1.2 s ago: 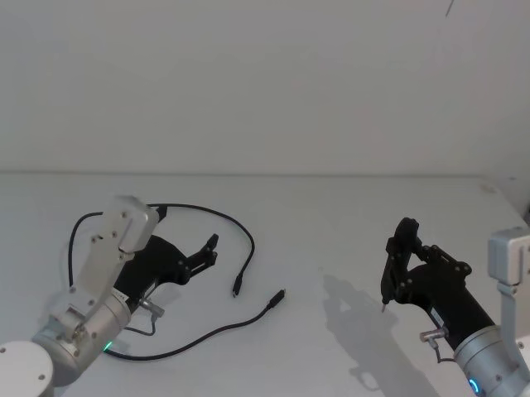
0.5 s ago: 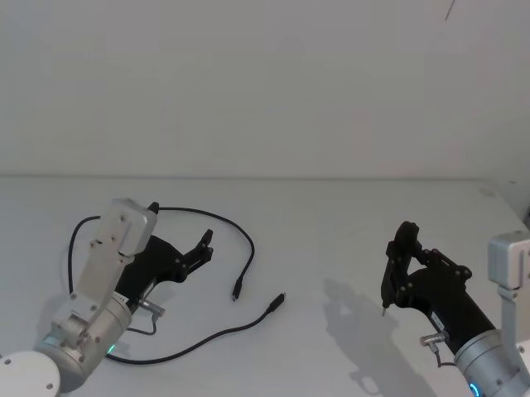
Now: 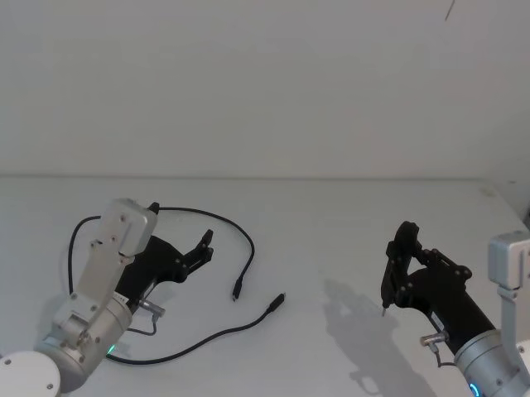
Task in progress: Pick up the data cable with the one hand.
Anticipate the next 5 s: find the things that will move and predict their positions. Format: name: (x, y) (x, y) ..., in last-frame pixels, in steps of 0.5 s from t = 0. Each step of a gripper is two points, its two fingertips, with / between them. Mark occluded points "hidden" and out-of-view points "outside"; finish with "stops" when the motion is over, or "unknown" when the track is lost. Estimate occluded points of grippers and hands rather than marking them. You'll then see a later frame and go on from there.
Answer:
robot's left gripper: (159, 202)/(211, 230) (159, 202)/(211, 231) (159, 202)/(211, 231) (134, 194)/(187, 222) (93, 213)/(146, 246) (96, 237)/(143, 275) (131, 267)/(171, 310) (163, 291)/(199, 336) (185, 303)/(219, 348) (204, 313)/(233, 350) (218, 323)/(232, 338)

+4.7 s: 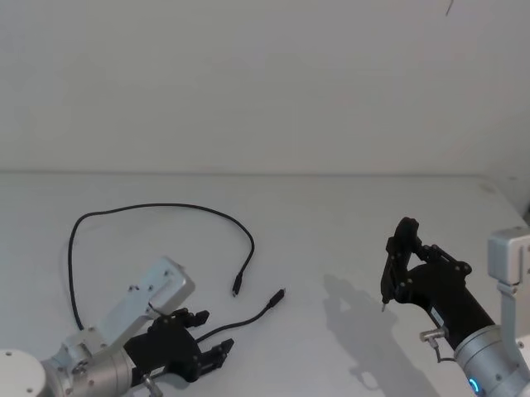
black data cable: (168, 281) (168, 280) (167, 275) (166, 270) (164, 269) (162, 268) (160, 266) stops
black electric screwdriver: (397, 261) (397, 261) (397, 262) (397, 264) (390, 259) (383, 253) (375, 248) (331, 210) (315, 185) (298, 178) (283, 176)
robot's left gripper: (210, 318)/(233, 346) (224, 322)/(231, 330) (229, 304)/(232, 306) (223, 277)/(226, 280) (216, 271)/(219, 274) (208, 266)/(210, 268) (205, 264)/(207, 266) stops
robot's right gripper: (393, 242)/(409, 238) (393, 242)/(409, 238) (393, 242)/(409, 238) (393, 242)/(409, 238) (393, 242)/(409, 238) (393, 242)/(409, 238) (370, 225)/(386, 221) (321, 188)/(337, 182) (309, 162)/(324, 156) (293, 156)/(308, 150) (276, 155)/(291, 149)

